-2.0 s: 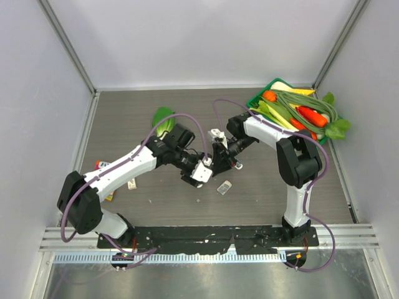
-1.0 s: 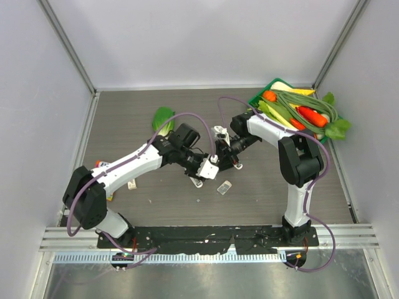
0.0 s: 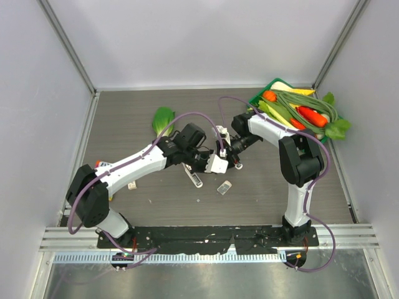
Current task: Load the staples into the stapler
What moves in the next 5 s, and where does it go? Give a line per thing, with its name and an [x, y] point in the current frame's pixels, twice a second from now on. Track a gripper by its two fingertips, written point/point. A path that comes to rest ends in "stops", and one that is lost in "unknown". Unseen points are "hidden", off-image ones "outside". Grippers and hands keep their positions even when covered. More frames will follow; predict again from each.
robot's left gripper: [214, 172]/[214, 172] [214, 170]/[214, 171] [211, 167]/[211, 168] [214, 150]/[214, 151] [219, 139]/[220, 139] [219, 138]/[221, 138] [156, 97]/[171, 99] [117, 117]/[136, 117] stops
robot's right gripper: [214, 173]/[212, 171] [218, 168]/[215, 162] [235, 160]/[237, 143] [252, 139]/[271, 124] [241, 166]/[248, 145] [230, 156]/[238, 137] [199, 140]/[210, 123] [183, 137]/[195, 132] [190, 145]/[201, 141] [197, 151]/[205, 149] [198, 151]/[204, 149]

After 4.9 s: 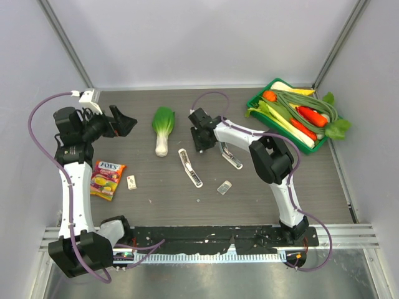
small silver staple strip: [201, 151] hidden hidden hidden hidden [202, 154] [201, 156] [201, 158] [202, 157] [204, 156] [203, 160]
robot's left gripper: [118, 119]/[136, 119] [118, 119]/[136, 120] [120, 119]/[137, 120] [138, 115]/[151, 125] [188, 125]/[183, 151] [198, 148]/[188, 168] [203, 155]/[195, 169] [205, 154]/[199, 165] [205, 156]/[202, 162] stops
robot's right gripper: [198, 151]/[204, 149] [197, 153]/[201, 152] [198, 153]/[201, 152] [196, 133]/[198, 132] [201, 148]/[202, 147] [204, 156]/[205, 154] [204, 157]/[204, 156] [204, 159]/[204, 158] [204, 158]/[204, 157] [204, 157]/[204, 156] [209, 154]/[210, 149]

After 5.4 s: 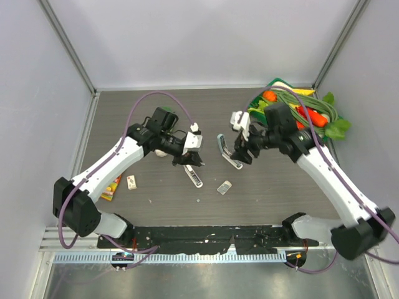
robot's left gripper: [202, 163]/[202, 165] [215, 156]/[215, 157] [186, 122]/[190, 134] [138, 119]/[153, 127] [135, 124]/[150, 131] [136, 126]/[151, 133] [138, 127]/[153, 134] [147, 127]/[156, 139] [175, 135]/[176, 156] [207, 161]/[197, 179] [212, 167]/[203, 180]
robot's right gripper: [231, 157]/[234, 142] [234, 163]/[235, 147] [222, 176]/[220, 160] [212, 168]/[205, 158] [215, 180]/[207, 173] [214, 179]/[210, 174] [214, 179]/[212, 176] [213, 177]/[212, 175] [214, 171]/[214, 169] [213, 173]/[212, 171] [212, 174]/[211, 173]

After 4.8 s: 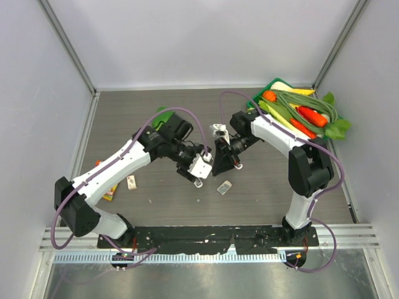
robot's left gripper: [209, 161]/[201, 177] [212, 168]/[205, 180] [213, 171]/[208, 180] [214, 171]/[210, 179] [215, 171]/[212, 177] [217, 172]/[216, 174] [218, 171]/[218, 171] [216, 174]/[216, 174] [216, 170]/[216, 170] [218, 155]/[218, 155] [224, 154]/[224, 155]
robot's right gripper: [213, 174]/[211, 173] [213, 172]/[211, 171] [213, 173]/[212, 171] [214, 173]/[213, 171] [215, 173]/[214, 171] [216, 173]/[215, 172] [218, 171]/[216, 168] [223, 165]/[219, 159] [243, 163]/[244, 152] [248, 167]/[250, 156] [234, 165]/[233, 154]

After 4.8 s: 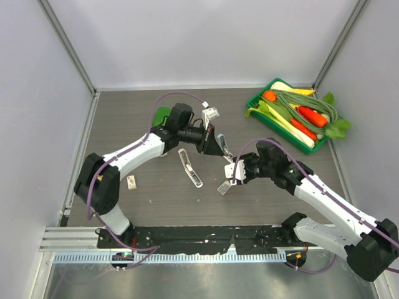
small silver staple strip: [225, 155] [224, 153] [223, 152] [224, 154] [224, 154] [224, 154] [224, 155] [224, 156] [226, 160] [229, 167] [232, 174]
robot's left gripper: [223, 153]/[223, 154] [224, 153]/[224, 153] [222, 151]/[222, 151] [223, 153]/[223, 153] [223, 153]/[223, 153] [223, 153]/[223, 153] [223, 153]/[223, 153] [223, 154]/[223, 154] [218, 149]/[222, 150] [182, 113]/[189, 119] [153, 134]/[164, 141]
robot's right gripper: [236, 170]/[234, 159] [234, 163]/[233, 152] [230, 163]/[229, 152] [228, 155]/[227, 146] [228, 159]/[227, 152] [226, 155]/[226, 148] [225, 156]/[225, 149] [224, 156]/[224, 153] [224, 156]/[224, 153] [209, 165]/[209, 162] [200, 177]/[201, 175]

